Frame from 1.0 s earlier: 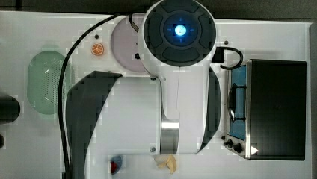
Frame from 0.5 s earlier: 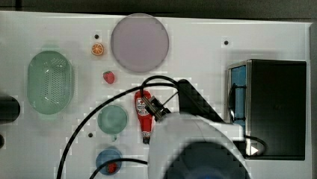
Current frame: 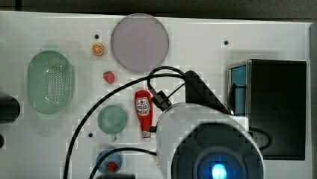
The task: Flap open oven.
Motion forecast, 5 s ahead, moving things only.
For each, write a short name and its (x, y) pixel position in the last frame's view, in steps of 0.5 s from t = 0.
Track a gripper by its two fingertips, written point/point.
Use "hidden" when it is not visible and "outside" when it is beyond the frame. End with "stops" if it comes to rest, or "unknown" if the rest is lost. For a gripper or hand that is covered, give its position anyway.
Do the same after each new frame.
blue oven door with black handle: (238, 103) (238, 103) (238, 103) (238, 103) (238, 103) (238, 103) (238, 103) (238, 103) (228, 102) (215, 101) (213, 101)
robot gripper: (183, 136)/(207, 151) (211, 130)/(230, 146) (233, 124)/(249, 140) (240, 119)/(257, 129) (247, 115)/(266, 119) (248, 110)/(267, 110) (239, 105)/(253, 105) (229, 99)/(240, 99) (218, 98)/(225, 98) (202, 97)/(207, 96) (198, 97)/(202, 96)

